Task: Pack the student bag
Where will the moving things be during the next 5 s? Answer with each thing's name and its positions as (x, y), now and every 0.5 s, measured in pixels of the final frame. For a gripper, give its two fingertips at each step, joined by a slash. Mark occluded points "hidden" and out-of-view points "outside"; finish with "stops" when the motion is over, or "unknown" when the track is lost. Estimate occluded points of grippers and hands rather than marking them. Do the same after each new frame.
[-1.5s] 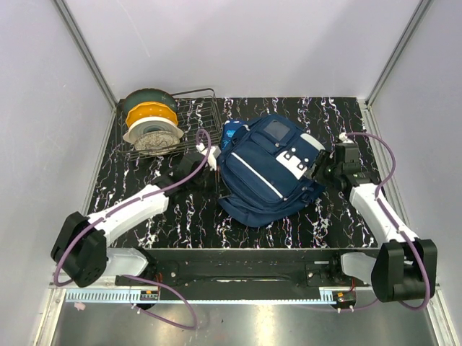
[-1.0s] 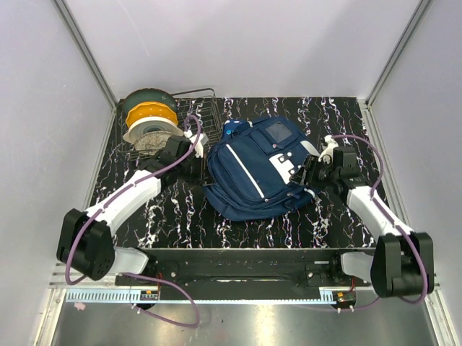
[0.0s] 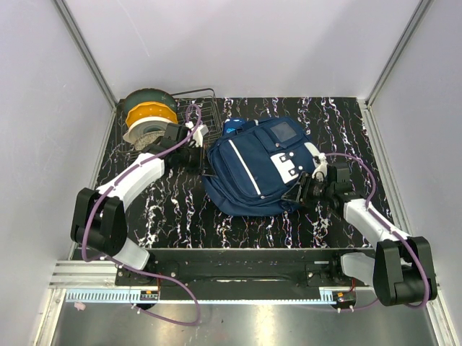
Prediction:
navy blue backpack: (259, 167) (260, 167) (260, 167) (264, 168) (267, 170) (267, 172) (269, 174) (270, 174) stops
robot's left gripper: (214, 174)/(214, 174) (215, 174)/(215, 174) (217, 173)/(217, 173) (218, 173)/(218, 173) (219, 171)/(219, 171) (217, 167)/(217, 167) (220, 173)/(220, 173) (220, 174)/(224, 174) (202, 168)/(220, 168) (233, 193)/(249, 197) (234, 194)/(251, 197)
robot's right gripper: (283, 197)/(289, 200) (287, 198)/(287, 198) (288, 195)/(288, 195) (269, 206)/(269, 206) (252, 208)/(252, 208) (239, 210)/(239, 210) (245, 206)/(245, 206) (238, 208)/(244, 209) (244, 188)/(259, 192) (275, 191)/(288, 202) (270, 193)/(277, 201)

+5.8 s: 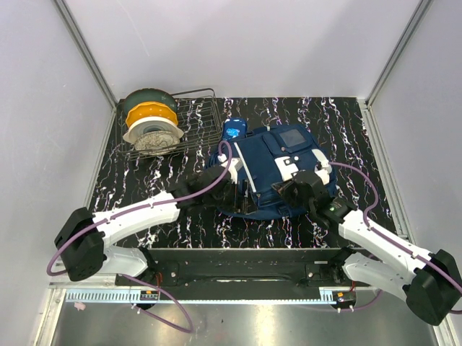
robot's left gripper: (240, 206)/(256, 209) (235, 208)/(251, 208) (241, 199)/(258, 198) (242, 201)/(258, 199) (237, 206)/(254, 204) (242, 207)/(253, 205) (245, 208)/(246, 208) (243, 207)/(243, 207) (238, 206)/(249, 205) (242, 206)/(249, 205) (240, 204)/(252, 201)

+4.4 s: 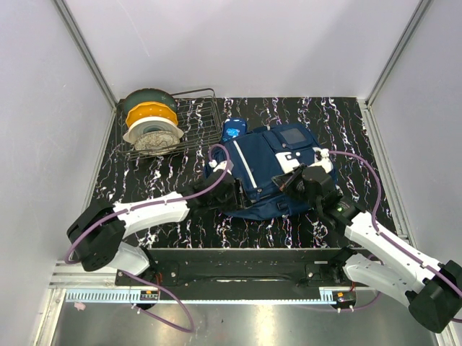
navy blue backpack: (272, 172) (273, 171) (274, 171) (275, 171) (276, 171) (277, 171) (277, 171) (279, 171) (282, 173) stops
robot's left gripper: (240, 206)/(250, 204) (239, 205)/(251, 202) (245, 202)/(252, 199) (248, 198)/(248, 198) (239, 198)/(248, 196) (246, 195)/(251, 194) (244, 195)/(252, 193) (248, 190)/(249, 190) (243, 189)/(245, 189) (231, 181)/(233, 181) (229, 178)/(231, 179)
robot's right gripper: (274, 179)/(274, 179) (275, 179)/(275, 179) (275, 179)/(275, 179) (275, 179)/(275, 179) (279, 178)/(279, 178) (278, 178)/(278, 178) (278, 178)/(278, 178) (277, 179)/(277, 179) (281, 180)/(281, 180) (283, 180)/(283, 180) (285, 182)/(285, 182)

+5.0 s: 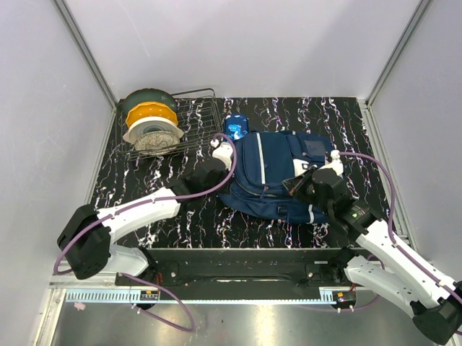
navy blue backpack: (283, 177) (284, 173) (287, 172) (288, 172) (289, 172) stops
robot's left gripper: (229, 178)/(231, 179) (232, 173)/(232, 173) (239, 182)/(239, 182) (241, 182)/(241, 182) (233, 178)/(249, 186) (230, 183)/(242, 190) (234, 183)/(243, 190) (237, 187)/(245, 194) (238, 189)/(246, 195) (243, 193)/(243, 193) (244, 193)/(244, 193)
robot's right gripper: (285, 182)/(285, 182) (294, 174)/(294, 174) (287, 168)/(295, 173) (288, 178)/(298, 189) (274, 188)/(281, 200) (271, 187)/(279, 198) (271, 187)/(279, 198) (271, 187)/(279, 198) (272, 187)/(279, 198) (272, 186)/(279, 198) (264, 193)/(272, 206)

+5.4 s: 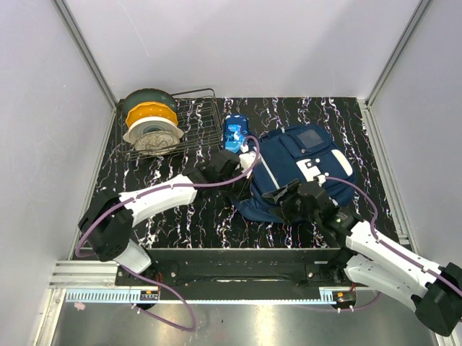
robot's left gripper: (250, 197)/(250, 197) (256, 198)/(256, 198) (259, 197)/(259, 197) (260, 197)/(260, 197) (262, 196)/(262, 196) (268, 196)/(268, 196) (277, 200)/(277, 200) (271, 200)/(271, 200) (247, 183)/(247, 183) (251, 177)/(251, 177) (254, 170)/(254, 170)
robot's right gripper: (264, 195)/(270, 209) (270, 191)/(275, 205) (272, 196)/(277, 208) (269, 197)/(275, 208) (277, 196)/(279, 200) (281, 190)/(285, 198) (295, 190)/(295, 190) (308, 194)/(308, 194) (318, 194)/(318, 194) (323, 194)/(323, 194) (319, 189)/(319, 189)

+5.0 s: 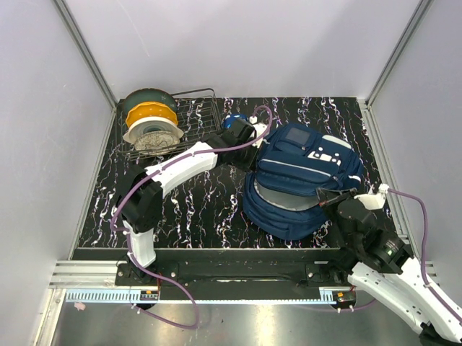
robot's left gripper: (254, 170)/(254, 170) (255, 169)/(255, 169) (256, 162)/(256, 162) (255, 161)/(255, 161) (252, 159)/(252, 159) (250, 159)/(250, 159) (249, 159)/(250, 159) (231, 144)/(249, 150) (219, 150)/(239, 151) (222, 146)/(242, 146) (223, 146)/(242, 145)
robot's right gripper: (318, 189)/(318, 189) (321, 185)/(321, 185) (323, 181)/(323, 181) (322, 180)/(322, 180) (318, 182)/(318, 182) (314, 183)/(314, 183) (315, 183)/(315, 183) (317, 182)/(317, 182) stops

